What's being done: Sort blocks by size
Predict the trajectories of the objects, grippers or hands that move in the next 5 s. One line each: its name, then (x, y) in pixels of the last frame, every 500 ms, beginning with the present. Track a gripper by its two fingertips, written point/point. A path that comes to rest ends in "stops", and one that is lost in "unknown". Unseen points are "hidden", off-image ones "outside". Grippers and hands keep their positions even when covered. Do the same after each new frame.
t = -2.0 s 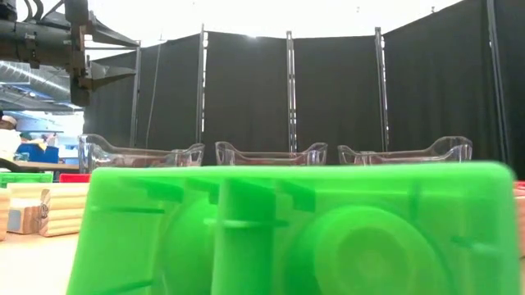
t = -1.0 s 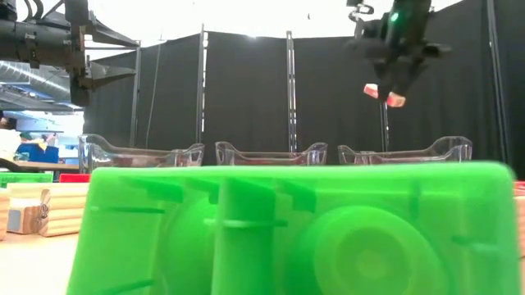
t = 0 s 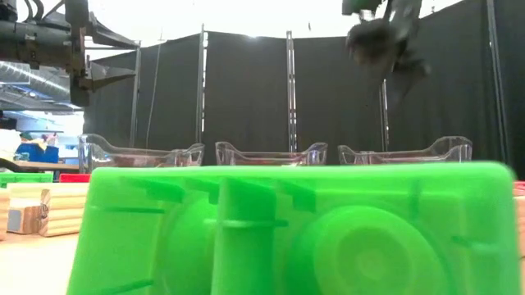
flat orange wooden block: hidden hidden hidden hidden hidden hidden hidden (402, 86) (389, 106) hidden hidden
robot's right gripper: (373, 92)/(392, 106) outside outside outside outside outside outside (386, 90)/(393, 87) (374, 113)/(388, 109) (400, 96)/(404, 102) outside

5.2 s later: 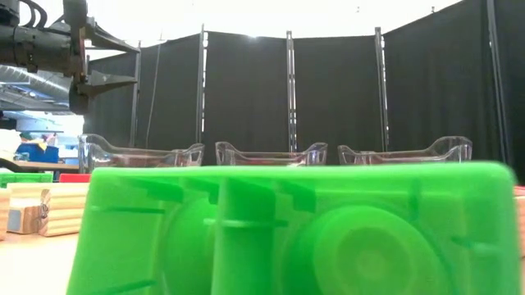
robot's right gripper: outside outside outside outside outside outside outside outside outside outside (399, 108)/(404, 107)

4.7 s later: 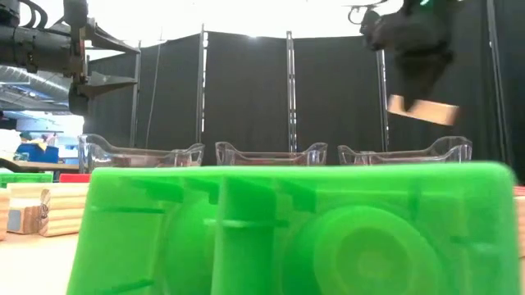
robot's left gripper: (136, 80)/(139, 51) (136, 81)/(139, 52) (136, 85)/(139, 57) (136, 87)/(139, 59) (136, 87)/(139, 58) (136, 87)/(139, 58) (135, 88)/(139, 60) stops
robot's right gripper: (406, 111)/(409, 111) (385, 117)/(394, 116) (394, 119)/(404, 125) outside outside outside outside outside (385, 181)/(385, 181) (342, 153)/(338, 154) (364, 202)/(347, 198)

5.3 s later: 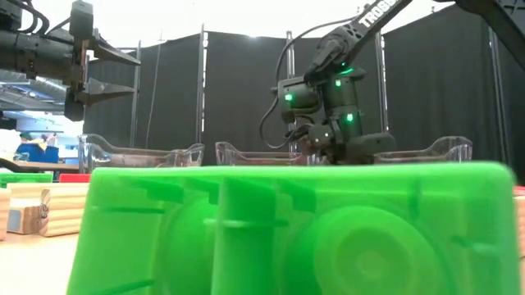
red plastic block: (521, 193) (521, 193) (521, 193) (521, 193) (521, 193) (521, 193) (521, 193) hidden hidden (417, 161) (340, 125)
robot's right gripper: (360, 206)/(354, 204) (351, 145)/(349, 144) (380, 129)/(384, 128) (370, 118)/(379, 124) (464, 36)/(430, 65) outside/(477, 171) (490, 174)/(436, 180) (463, 149)/(408, 154) (456, 187)/(396, 184) (447, 224)/(407, 215) (310, 110)/(304, 112)

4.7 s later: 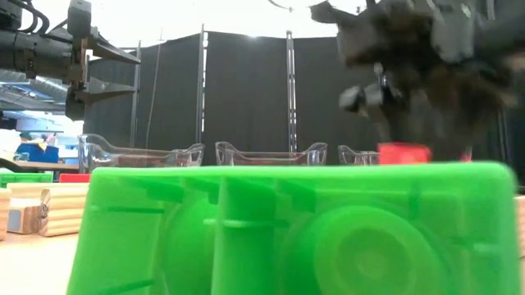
red plastic block: (417, 161) (289, 102) (223, 96) (184, 108) hidden hidden hidden hidden hidden hidden hidden
robot's left gripper: (134, 88)/(139, 61) (134, 88)/(139, 61) (135, 88)/(139, 61) (135, 88)/(139, 61) (135, 89)/(139, 61) (134, 92)/(139, 65) (134, 93)/(139, 67) (134, 93)/(139, 67) (134, 94)/(139, 68) (133, 97)/(139, 72) (133, 99)/(139, 74)
robot's right gripper: (424, 186)/(391, 184) (273, 103)/(278, 104) (203, 75)/(212, 78) (161, 96)/(172, 100) (166, 90)/(186, 101) (170, 110)/(185, 116) (172, 140)/(190, 142) (178, 152)/(194, 154) (157, 116)/(173, 119) (160, 149)/(176, 146) (161, 162)/(176, 161)

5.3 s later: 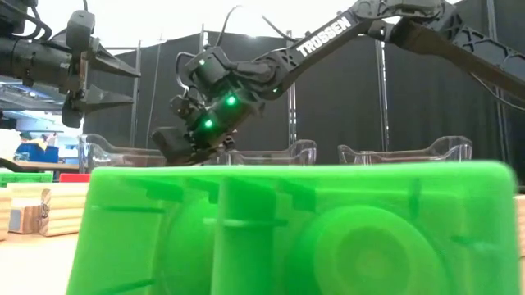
robot's right gripper: (167, 164)/(182, 162) (155, 132)/(165, 133) (217, 179)/(218, 179) (235, 153)/(236, 153) (270, 174)/(270, 173) (276, 173)/(276, 172) (231, 133)/(234, 133) (212, 150)/(230, 151) (214, 183)/(234, 182) (209, 154)/(217, 155) (242, 113)/(249, 113)

